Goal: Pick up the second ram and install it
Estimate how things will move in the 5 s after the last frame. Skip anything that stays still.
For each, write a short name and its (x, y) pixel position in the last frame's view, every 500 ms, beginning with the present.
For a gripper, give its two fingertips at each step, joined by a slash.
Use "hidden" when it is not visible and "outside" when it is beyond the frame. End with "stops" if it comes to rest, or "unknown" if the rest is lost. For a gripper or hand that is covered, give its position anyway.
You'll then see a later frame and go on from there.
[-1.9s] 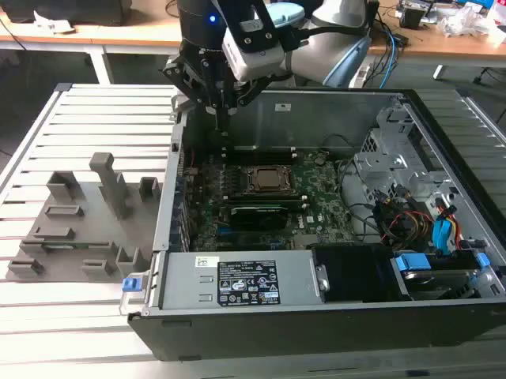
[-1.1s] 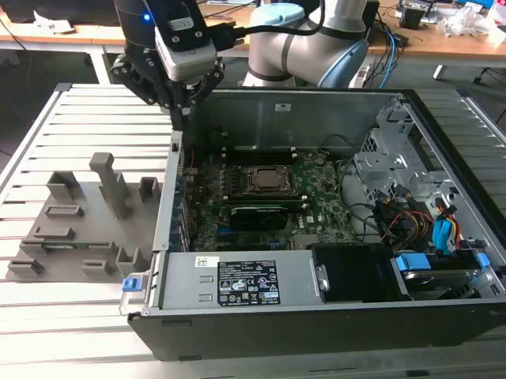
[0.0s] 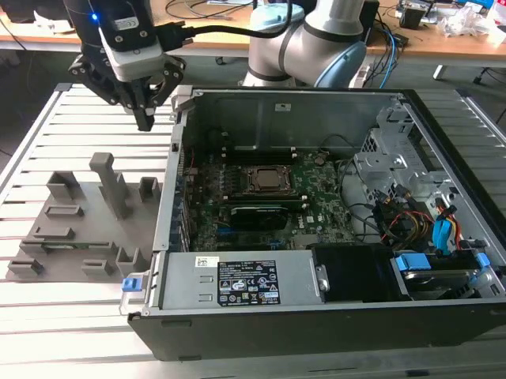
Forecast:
gripper: (146, 141)/(145, 140) (134, 141)/(134, 141) (127, 141)/(126, 141) (111, 141)/(111, 141) (101, 142)/(100, 142) (93, 142)/(93, 142) (86, 142)/(85, 142) (76, 142)/(75, 142) (60, 142)/(60, 142) (45, 155)/(44, 155) (40, 162)/(40, 162)

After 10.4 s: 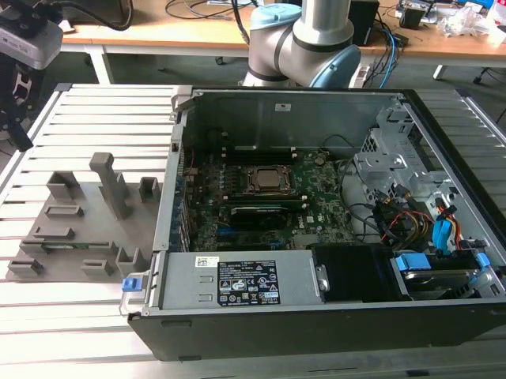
gripper: (33, 162)/(33, 162) (33, 162)/(32, 162) (32, 162)/(31, 163) (31, 163)/(31, 163) (30, 163)/(30, 163) (30, 164)/(30, 164) (29, 164)/(29, 164) (30, 163)/(28, 166) (33, 156)/(25, 172) (34, 158)/(27, 174) (36, 162)/(29, 177)

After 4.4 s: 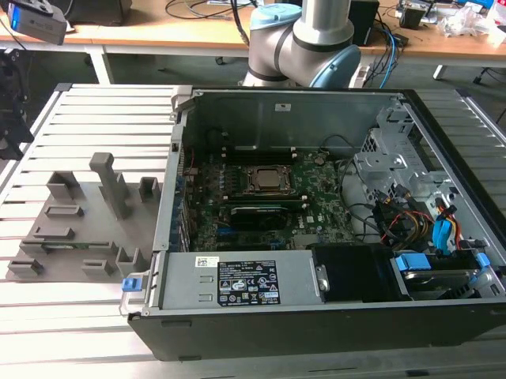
gripper: (34, 157)/(26, 173) (36, 161)/(29, 177) (38, 164)/(31, 180) (40, 167)/(33, 182) (41, 169)/(34, 184) (43, 172)/(36, 187) (45, 175)/(38, 190) (47, 177)/(40, 192) (48, 179)/(41, 194) (50, 182)/(43, 197) (52, 185)/(45, 200)

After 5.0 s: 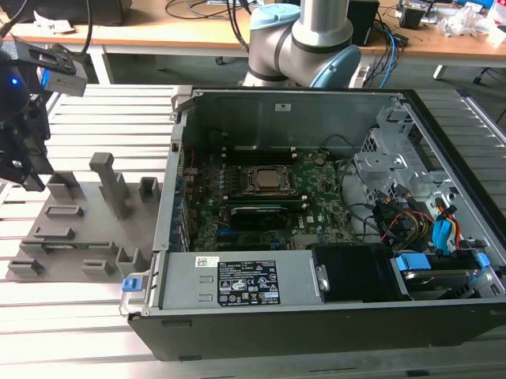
gripper: (52, 185)/(45, 200) (54, 188)/(48, 203) (56, 191)/(50, 206) (58, 194)/(52, 209) (59, 196)/(53, 211) (61, 198)/(55, 213) (62, 201)/(57, 216) (65, 204)/(59, 219) (66, 207)/(61, 221) (68, 209)/(62, 223) (69, 211)/(64, 225)

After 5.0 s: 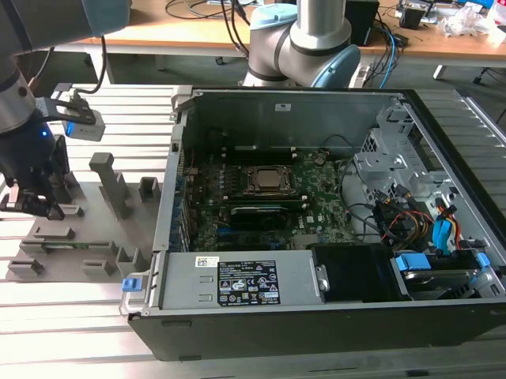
gripper: (69, 211)/(64, 225) (70, 213)/(65, 227) (73, 217)/(68, 231) (74, 219)/(70, 233) (75, 223)/(70, 237) (72, 233)/(67, 248) (77, 244)/(73, 259) (77, 244)/(72, 259) (77, 245)/(72, 260) (75, 251)/(74, 253) (75, 251)/(74, 253)

